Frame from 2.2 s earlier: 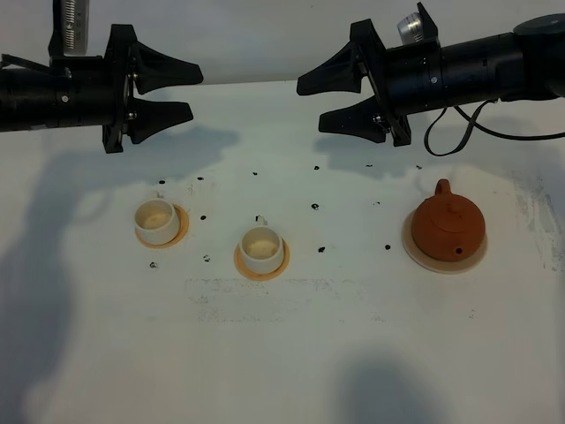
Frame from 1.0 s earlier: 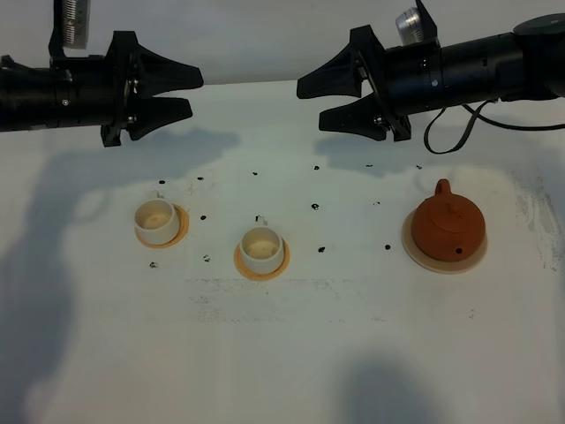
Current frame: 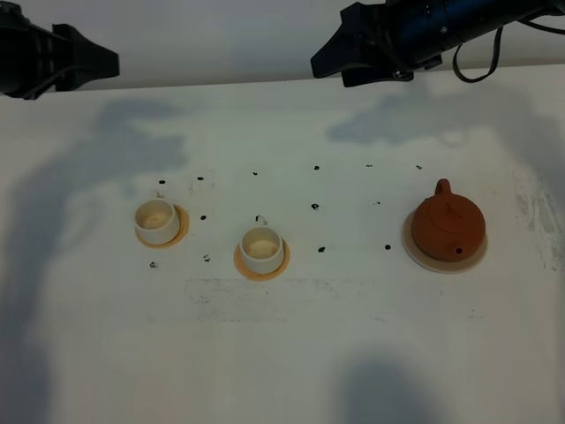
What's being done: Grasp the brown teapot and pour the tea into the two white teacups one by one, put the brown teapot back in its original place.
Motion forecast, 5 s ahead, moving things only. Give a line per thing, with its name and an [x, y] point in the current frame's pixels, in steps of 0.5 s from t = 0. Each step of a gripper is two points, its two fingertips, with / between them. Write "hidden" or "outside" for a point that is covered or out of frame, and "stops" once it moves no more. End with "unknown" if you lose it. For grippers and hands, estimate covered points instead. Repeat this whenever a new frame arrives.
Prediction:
left gripper: [118, 64]/[97, 72] [40, 58]/[21, 66] outside outside outside outside outside outside outside outside outside
right gripper: [313, 69]/[344, 80] [319, 70]/[353, 80] [325, 73]/[359, 79] [358, 96]/[394, 96] [388, 119]/[428, 111] [395, 113]/[421, 106] [392, 115]/[406, 110] [386, 104]/[398, 103] [390, 100]/[400, 100] [395, 100]/[405, 101] [413, 105]/[421, 106]

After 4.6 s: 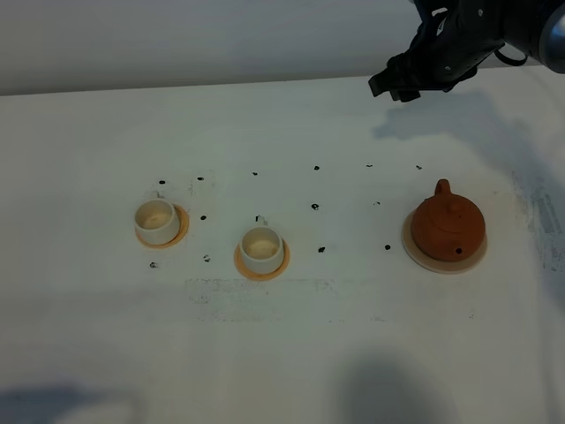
right gripper: [395, 100]/[405, 101] [415, 107]/[423, 107] [420, 133]/[427, 133] [424, 158]/[432, 157] [430, 166]/[437, 163] [428, 179]/[436, 176] [430, 182]/[438, 180] [435, 183]/[443, 181] [445, 186]/[453, 183] [454, 189]/[462, 186] [459, 187]/[467, 184]

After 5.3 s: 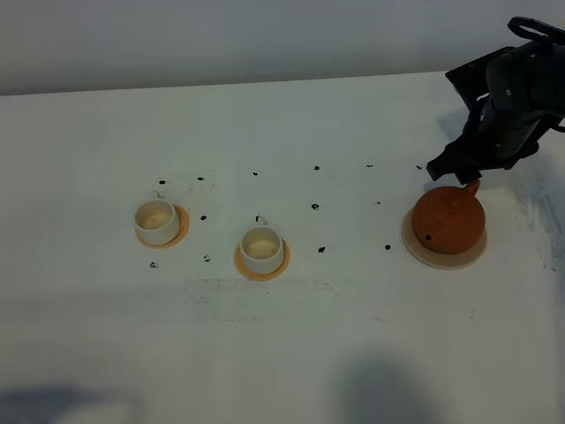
right gripper: [463, 185]/[471, 182] [473, 185]/[480, 181] [478, 187]/[485, 183] [492, 186]/[499, 184] [489, 187]/[497, 185] [493, 192]/[501, 188] [498, 195]/[506, 192] [504, 198]/[512, 195] [504, 204]/[513, 201] [501, 205]/[510, 202] [497, 205]/[507, 203]

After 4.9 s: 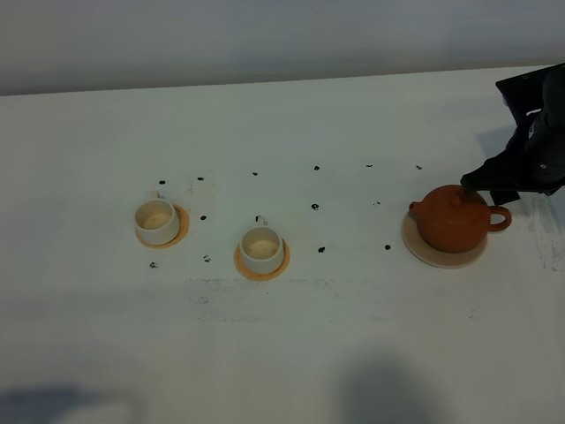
right gripper: [497, 204]/[507, 202] [497, 208]/[507, 205] [500, 216]/[509, 213] [503, 225]/[513, 221] [500, 234]/[510, 229] [499, 231]/[509, 226] [508, 238]/[519, 233] [503, 243]/[514, 238] [495, 247]/[505, 242] [512, 225]/[524, 224] [491, 234]/[502, 235]

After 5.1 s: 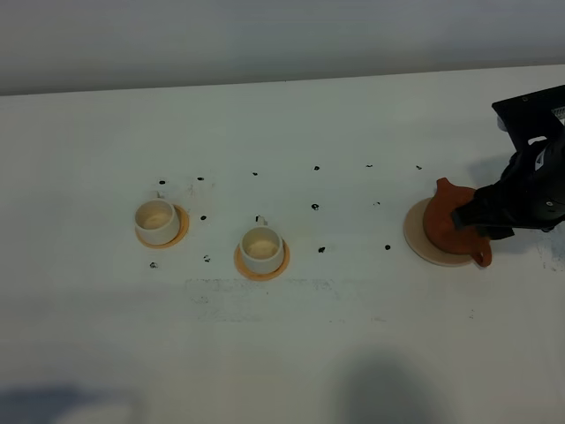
brown teapot: [460, 220] [460, 220] [460, 220] [460, 220] [460, 220] [459, 218] [457, 211] [454, 203] [427, 203] [385, 207] [344, 220]
right gripper: [486, 237]/[497, 238] [477, 247]/[492, 249] [470, 248]/[485, 248] [468, 249]/[482, 250] [468, 251]/[481, 252] [471, 253]/[482, 253] [472, 244]/[482, 244] [474, 236]/[483, 236] [451, 234]/[459, 233] [415, 235]/[422, 232] [380, 244]/[386, 240]

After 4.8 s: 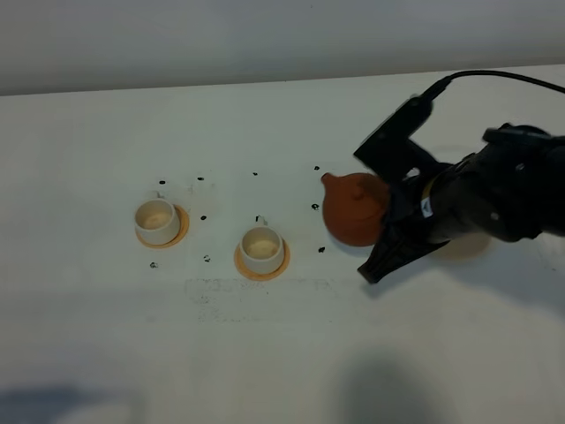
brown teapot: [359, 209] [321, 235] [304, 242] [311, 246] [316, 249] [318, 250] [314, 244] [313, 236] [313, 230] [309, 228] [308, 222]
right gripper: [394, 236]/[400, 231] [359, 257]/[364, 252] [344, 261]/[350, 255] [351, 261]/[356, 255] [355, 259]/[360, 253] [357, 256]/[361, 250] [354, 251]/[357, 244] [354, 242]/[356, 235] [354, 235]/[356, 229] [351, 232]/[352, 225] [349, 225]/[350, 218]

